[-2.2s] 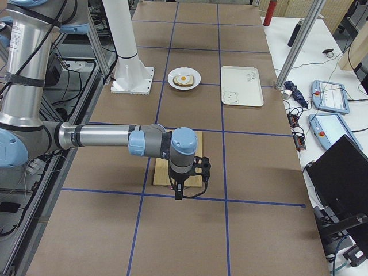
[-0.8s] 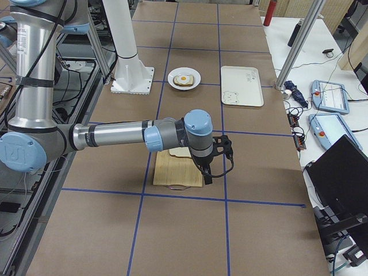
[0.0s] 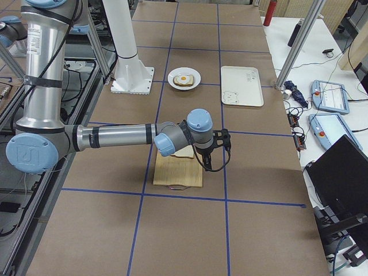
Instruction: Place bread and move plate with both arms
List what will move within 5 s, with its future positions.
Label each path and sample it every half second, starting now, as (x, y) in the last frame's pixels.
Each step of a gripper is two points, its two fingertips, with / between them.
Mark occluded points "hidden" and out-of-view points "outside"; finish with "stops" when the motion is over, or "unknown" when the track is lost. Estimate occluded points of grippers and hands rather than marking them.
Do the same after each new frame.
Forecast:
robot's right gripper: (206, 152)/(209, 169) (193, 146)/(193, 162) (187, 148)/(187, 160) (189, 151)/(189, 160) (191, 152)/(191, 160) (191, 155)/(191, 157) (190, 156)/(190, 156) (190, 150)/(190, 150) (190, 142)/(190, 142) (191, 133)/(191, 133) (201, 113)/(201, 113)

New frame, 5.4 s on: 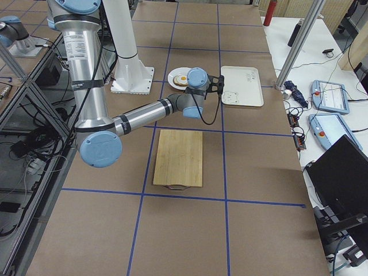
robot's left gripper: outside outside outside outside outside outside outside outside (215, 4)/(211, 6) (206, 21)/(204, 20) (198, 40)/(197, 38)
robot's right gripper: (207, 91)/(207, 91) (196, 71)/(196, 71) (188, 65)/(188, 65) (189, 72)/(189, 72) (189, 76)/(189, 76) (194, 72)/(193, 81) (214, 69)/(212, 84) (227, 95)/(227, 110) (215, 140)/(220, 155) (193, 168)/(196, 187) (182, 180)/(185, 201)

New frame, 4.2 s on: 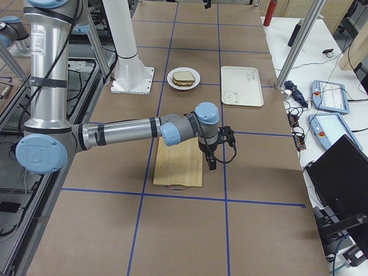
plain bread slice: (183, 76) (183, 76) (183, 76) (183, 76) (183, 76) (183, 77) (183, 78) (182, 78) (185, 77) (193, 75) (201, 73)
white plate with egg toast: (184, 79) (184, 79) (184, 79) (184, 79) (184, 79) (184, 79) (183, 80) (183, 80) (186, 79) (194, 77) (201, 75)
robot's left gripper: (212, 9)/(209, 10) (203, 28)/(201, 26) (194, 47)/(192, 45) (185, 63)/(183, 61) (185, 70)/(184, 68) (185, 71)/(184, 70) (185, 72)/(185, 71) (185, 71)/(185, 71) (184, 71)/(184, 71) (185, 71)/(185, 70) (196, 68)/(197, 67)
robot's right gripper: (206, 153)/(211, 170) (188, 173)/(192, 193) (178, 186)/(181, 208) (177, 190)/(179, 212) stops

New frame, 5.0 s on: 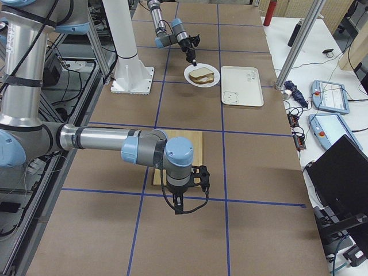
plain bread slice: (201, 73) (226, 71) (243, 73) (245, 76) (242, 79) stops
white plate with egg toast: (202, 75) (228, 73) (244, 75) (246, 77) (245, 80) stops
robot's left gripper: (197, 67)/(197, 67) (219, 66)/(219, 66) (236, 69)/(236, 68) (235, 72)/(236, 72) (224, 69)/(231, 65) (213, 63)/(218, 62) (206, 50)/(205, 55) (209, 33)/(204, 41) (218, 12)/(212, 18) outside/(214, 2) outside

